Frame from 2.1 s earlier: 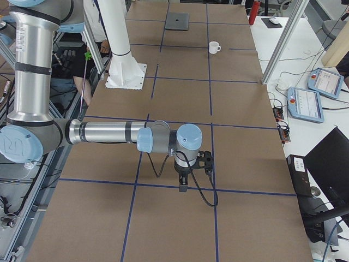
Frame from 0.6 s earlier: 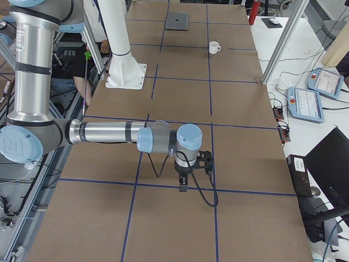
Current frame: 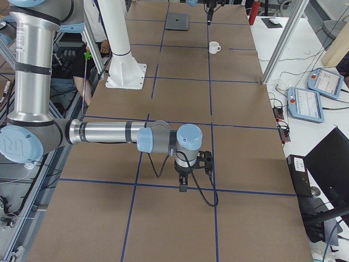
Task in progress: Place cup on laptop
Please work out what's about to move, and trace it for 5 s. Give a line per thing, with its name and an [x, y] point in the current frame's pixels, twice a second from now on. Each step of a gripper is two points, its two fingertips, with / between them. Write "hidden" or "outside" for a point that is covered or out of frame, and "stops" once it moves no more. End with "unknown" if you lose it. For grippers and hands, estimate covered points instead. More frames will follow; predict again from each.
white mug: [214, 47] [214, 47] [214, 47] [214, 47] [214, 42] [214, 36] [203, 26] [189, 15] [180, 11] [178, 14] [176, 15]
robot's left gripper: [210, 23]/[209, 27] [221, 33]/[220, 38] [223, 44]/[222, 50] [220, 49]/[220, 54] [219, 52]/[219, 53] [221, 42]/[221, 43] [207, 28]/[207, 29] [191, 16]/[190, 17] [183, 14]/[183, 14] [181, 16]/[181, 17] [182, 19]/[182, 20]

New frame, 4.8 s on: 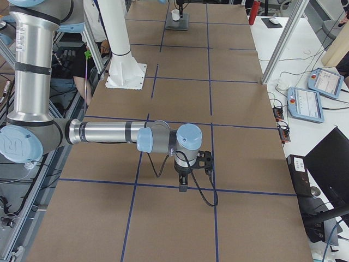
robot's left gripper: [181, 19]/[181, 20] [184, 20]/[184, 21] [184, 19]/[184, 22] [185, 15]/[183, 18] outside/[189, 3] outside stops

